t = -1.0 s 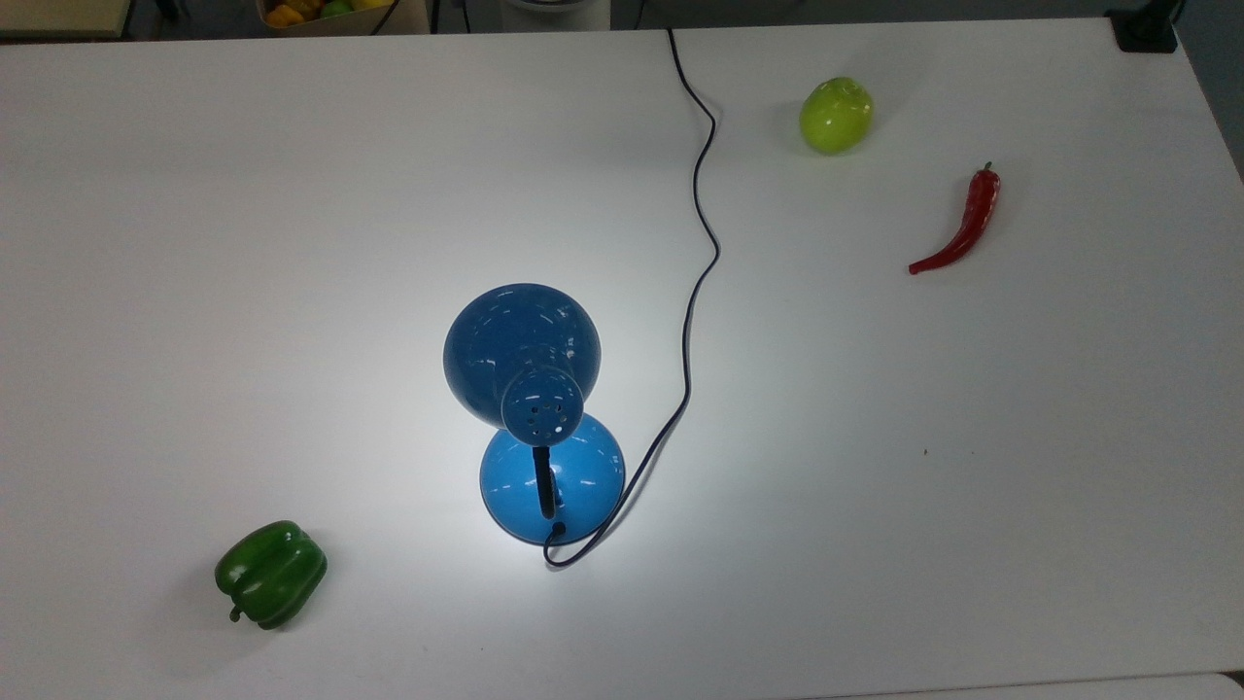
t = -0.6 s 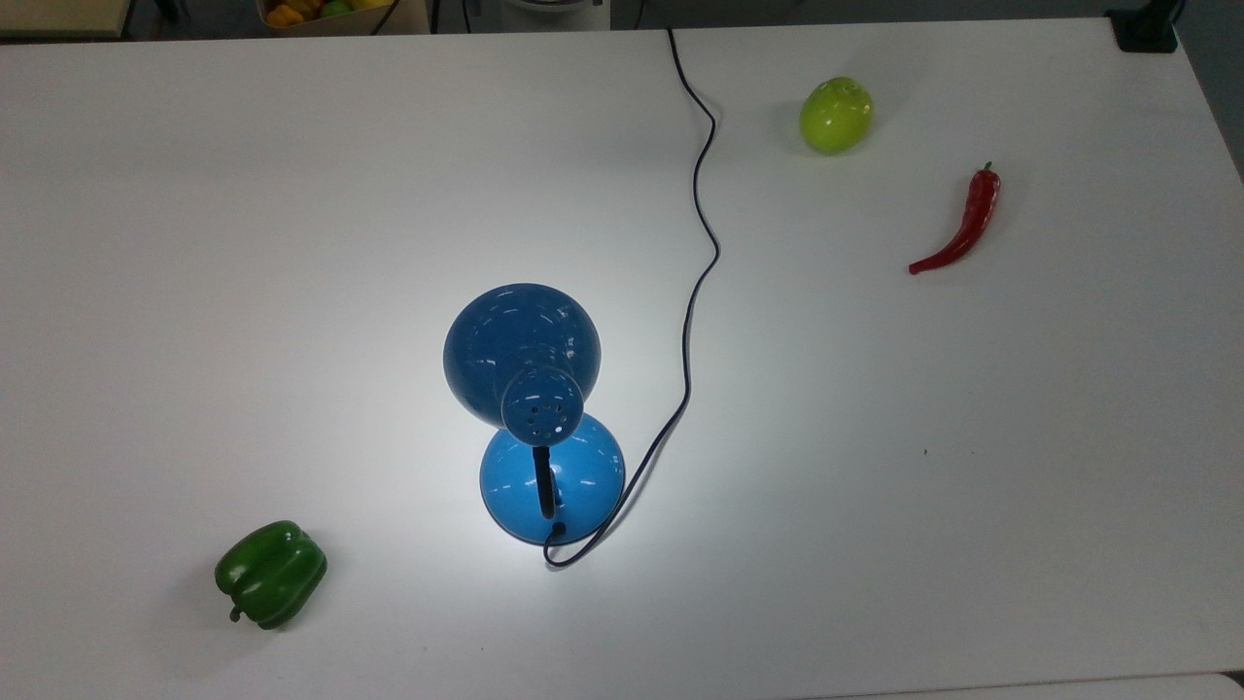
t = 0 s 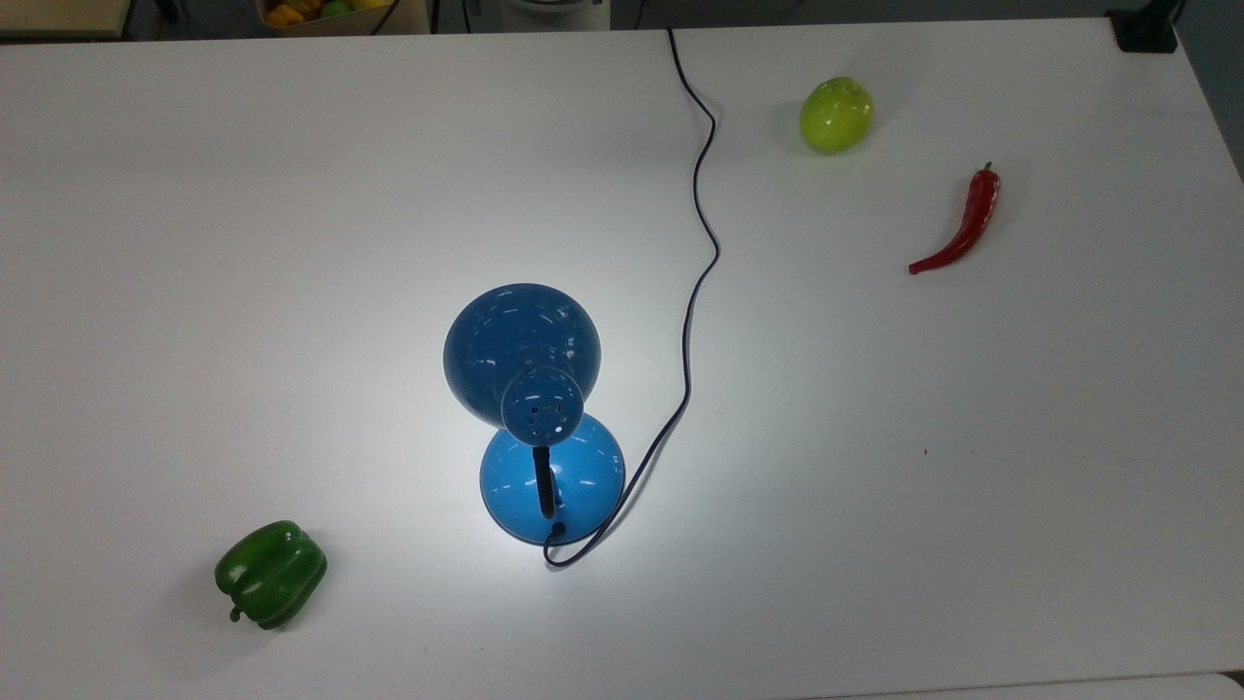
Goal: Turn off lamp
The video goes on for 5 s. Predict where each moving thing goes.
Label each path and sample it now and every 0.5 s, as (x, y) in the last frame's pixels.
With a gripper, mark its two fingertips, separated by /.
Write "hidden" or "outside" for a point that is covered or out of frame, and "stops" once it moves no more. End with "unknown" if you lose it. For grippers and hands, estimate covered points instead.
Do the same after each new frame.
black two-finger robot gripper: outside (492, 24)/(585, 19) (522, 45)/(559, 43) (541, 74)/(549, 74) (546, 124)/(556, 124) (556, 219)/(566, 219) (551, 316)/(561, 316) (545, 386)/(555, 386) (541, 412)/(551, 412) (538, 418)/(547, 418) (530, 418)/(540, 418)

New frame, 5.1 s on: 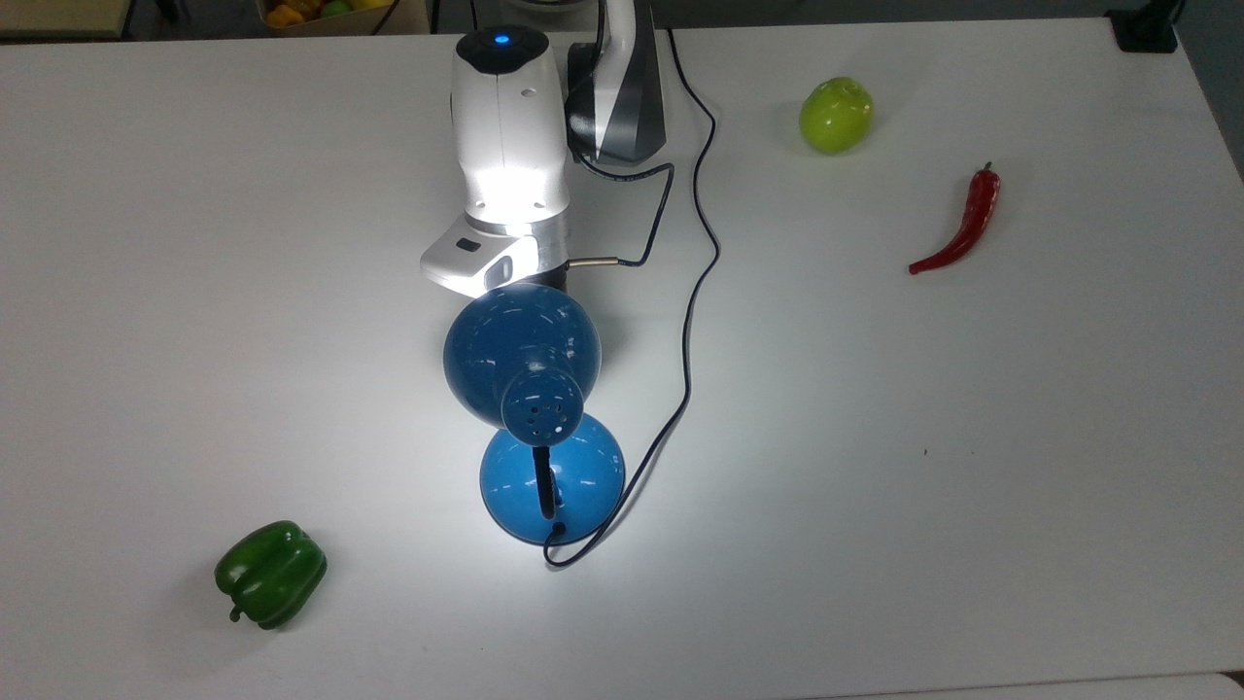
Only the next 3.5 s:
black two-finger robot gripper: (529, 418)/(538, 418) (529, 418)/(538, 418) (529, 418)/(538, 418) (529, 418)/(538, 418) (528, 415)/(538, 415) (506, 338)/(530, 336) (456, 108)/(546, 100) outside

